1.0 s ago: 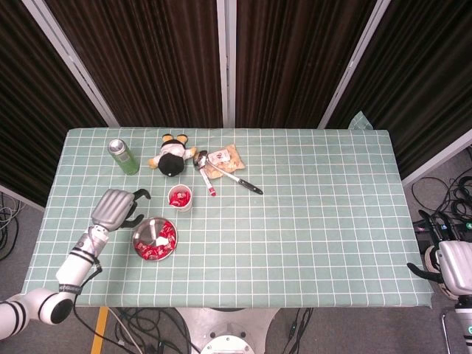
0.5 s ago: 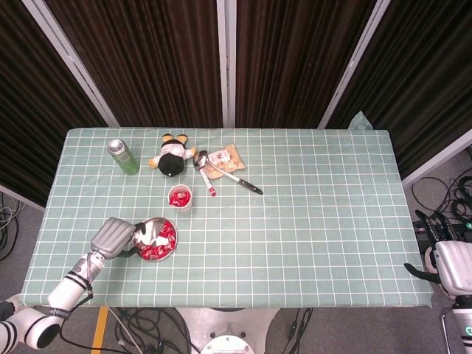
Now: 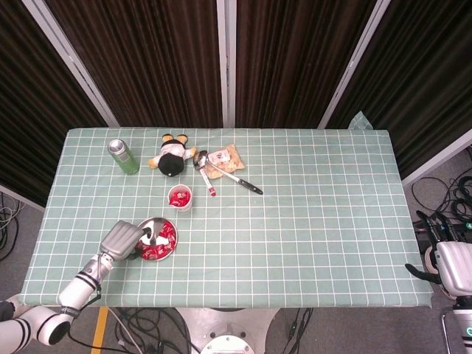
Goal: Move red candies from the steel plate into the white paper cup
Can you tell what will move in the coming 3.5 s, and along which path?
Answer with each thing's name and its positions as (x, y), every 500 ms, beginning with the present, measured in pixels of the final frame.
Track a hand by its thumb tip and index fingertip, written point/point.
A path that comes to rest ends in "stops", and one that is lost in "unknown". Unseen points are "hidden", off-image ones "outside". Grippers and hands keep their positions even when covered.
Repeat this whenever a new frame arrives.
red wrapped candy: (142, 247) (143, 247) (145, 246) (148, 242) (171, 204) (183, 194) stops
left robot hand: (141, 251)/(149, 237) (145, 250)/(153, 243) (144, 251)/(147, 241) (147, 247)/(150, 238) (170, 208)/(173, 201) (181, 198)/(185, 190) (180, 195)/(186, 185) (153, 194)/(159, 178)

